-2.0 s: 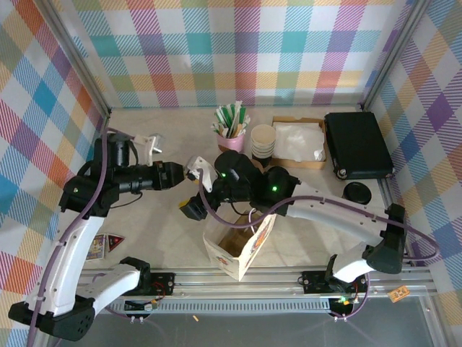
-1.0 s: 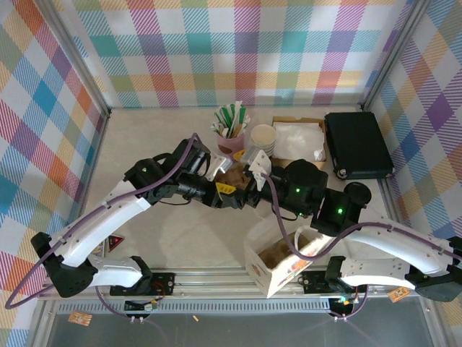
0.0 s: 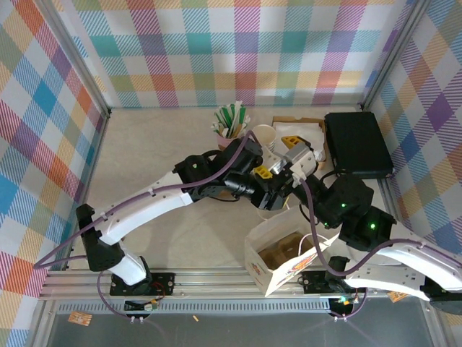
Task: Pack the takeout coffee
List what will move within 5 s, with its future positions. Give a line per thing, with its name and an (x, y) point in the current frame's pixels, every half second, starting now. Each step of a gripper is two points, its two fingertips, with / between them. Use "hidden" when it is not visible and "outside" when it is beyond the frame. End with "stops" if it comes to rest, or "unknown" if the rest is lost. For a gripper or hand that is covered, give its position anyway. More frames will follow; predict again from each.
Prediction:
white paper bag: (287, 251) (287, 251) (287, 251) (284, 248) (252, 229) (209, 216) (185, 208) (177, 200) stops
brown pulp cup carrier: (284, 252) (284, 252) (284, 252) (282, 249) (251, 235) (208, 221) (186, 209) (179, 201) (179, 202) stops
robot's left gripper: (277, 195)/(286, 202) (273, 203)/(283, 211) (273, 203)/(282, 212) (272, 214)/(275, 216) (251, 203)/(252, 203) (186, 200)/(186, 200) (154, 196)/(155, 197) (147, 189)/(147, 189) (148, 185)/(149, 185) (152, 191)/(153, 191) (151, 196)/(157, 193)
robot's right gripper: (258, 159)/(282, 139) (282, 142)/(310, 127) (284, 141)/(311, 127) (289, 139)/(317, 125) (273, 129)/(300, 113) (246, 118)/(270, 101) (227, 106)/(249, 91) (214, 109)/(234, 96) (215, 115)/(235, 103) (236, 113)/(257, 107) (247, 123)/(270, 120)

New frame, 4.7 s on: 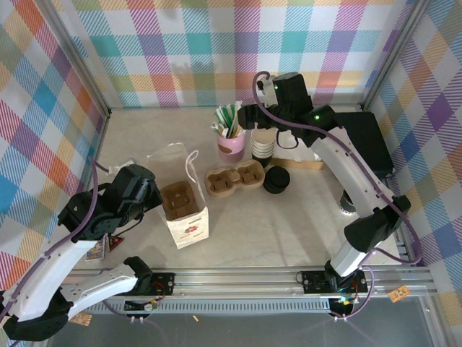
white paper bag: (179, 197) (179, 202) (179, 206) (179, 206) (179, 206) (179, 206) (179, 206) (179, 206) (181, 205) (190, 199) (190, 199)
brown pulp cup carrier: (180, 204) (179, 207) (178, 210) (178, 210) (178, 210) (178, 210) (178, 210) (178, 210) (181, 208) (193, 204) (193, 204)
robot's left gripper: (153, 191)/(153, 191) (143, 199)/(160, 190) (137, 196)/(155, 185) (135, 193)/(156, 184) (130, 189)/(150, 182) (120, 185)/(140, 178) (121, 193)/(140, 186) (133, 205)/(153, 197) (154, 196)/(163, 193) (160, 194)/(171, 191) (159, 192)/(172, 189)
robot's right gripper: (241, 116)/(263, 112) (257, 123)/(283, 122) (297, 126)/(326, 130) (304, 135)/(323, 142) (279, 124)/(298, 125) (278, 152)/(298, 152) (286, 160)/(310, 161) (305, 164)/(331, 169) (309, 162)/(330, 171) (320, 165)/(341, 176) (348, 171)/(368, 187)

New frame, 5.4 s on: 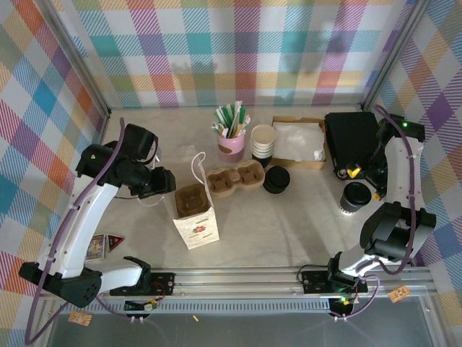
black lidded coffee cup: (354, 198) (354, 198) (354, 198) (353, 198) (349, 197) (326, 194) (311, 193) stops
robot's left gripper: (158, 191)/(171, 188) (153, 183)/(168, 180) (152, 176)/(167, 174) (153, 172)/(168, 170) (153, 171)/(168, 171) (153, 171)/(168, 171) (154, 171)/(169, 171) (155, 171)/(169, 171) (146, 160)/(162, 160) stops
robot's right gripper: (354, 177)/(373, 195) (346, 178)/(368, 194) (347, 183)/(369, 200) (346, 189)/(364, 202) (344, 190)/(361, 202) (321, 189)/(340, 195) (304, 191)/(322, 190) (298, 188)/(323, 183) (302, 167)/(327, 181) (302, 179)/(318, 195) (301, 179)/(318, 195)

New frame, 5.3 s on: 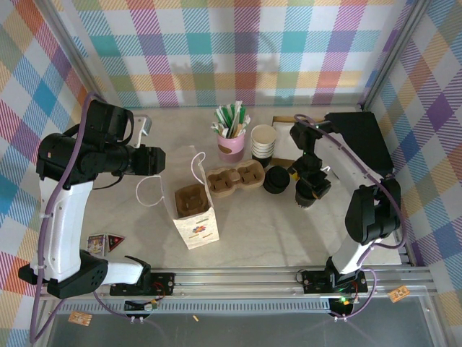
black lidded coffee cup: (308, 193) (308, 192) (305, 189) (306, 190) (306, 190) (306, 190) (302, 193) (295, 198) (289, 204) stops
robot's right gripper: (298, 180)/(316, 195) (297, 183)/(317, 194) (294, 186)/(315, 193) (295, 180)/(316, 190) (299, 177)/(318, 189) (300, 179)/(316, 191) (296, 184)/(314, 190) (285, 197)/(302, 195) (280, 205)/(302, 199) (278, 197)/(302, 196) (278, 199)/(301, 201)

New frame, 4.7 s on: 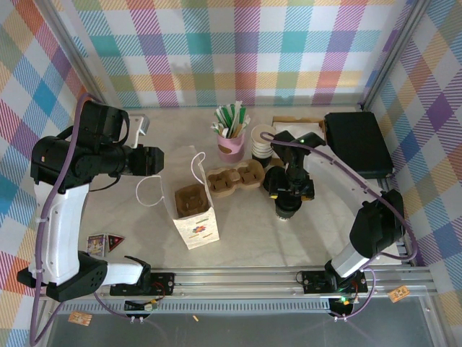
black lidded coffee cup: (288, 205) (288, 205) (288, 205) (288, 205) (288, 205) (288, 205) (284, 192) (281, 178) (274, 170) (264, 169) (254, 168)
robot's left gripper: (144, 159)/(160, 160) (143, 159)/(159, 160) (142, 158)/(158, 159) (143, 158)/(158, 159) (139, 158)/(155, 159) (140, 150)/(157, 150) (139, 150)/(156, 151) (133, 159)/(150, 159) (141, 179)/(155, 180) (147, 192)/(160, 192) (155, 195)/(162, 195)
robot's right gripper: (277, 197)/(301, 198) (279, 198)/(300, 200) (279, 197)/(300, 200) (278, 198)/(300, 201) (278, 198)/(300, 201) (280, 199)/(298, 201) (284, 200)/(303, 202) (282, 183)/(302, 186) (262, 161)/(283, 163) (244, 159)/(265, 163) (243, 160)/(264, 164)

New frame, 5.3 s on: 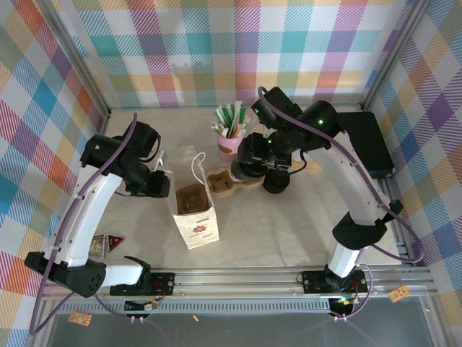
white paper bag: (191, 199) (189, 196) (189, 195) (188, 192) (188, 189) (188, 187) (191, 188) (194, 190) (200, 189) (198, 192) (197, 194)
brown pulp cup carrier: (193, 204) (192, 202) (192, 201) (190, 199) (187, 196) (184, 193) (185, 193) (188, 197) stops
black lidded coffee cup: (248, 168) (248, 168) (246, 167) (241, 161) (232, 151) (221, 141) (207, 141) (210, 157) (207, 169) (205, 176) (203, 184)
robot's left gripper: (155, 193)/(164, 194) (157, 183)/(168, 183) (160, 186)/(166, 186) (162, 175)/(162, 175) (164, 173)/(164, 173) (170, 168)/(170, 168) (175, 168)/(175, 168) (178, 173)/(179, 173) (188, 170)/(188, 170) (190, 176)/(190, 176) (176, 182)/(184, 177)
robot's right gripper: (244, 160)/(265, 164) (245, 160)/(266, 164) (244, 159)/(265, 164) (242, 156)/(263, 161) (239, 154)/(259, 160) (225, 132)/(242, 142) (209, 131)/(225, 143) (210, 145)/(228, 157) (207, 159)/(227, 169) (205, 168)/(225, 173) (198, 179)/(218, 181)

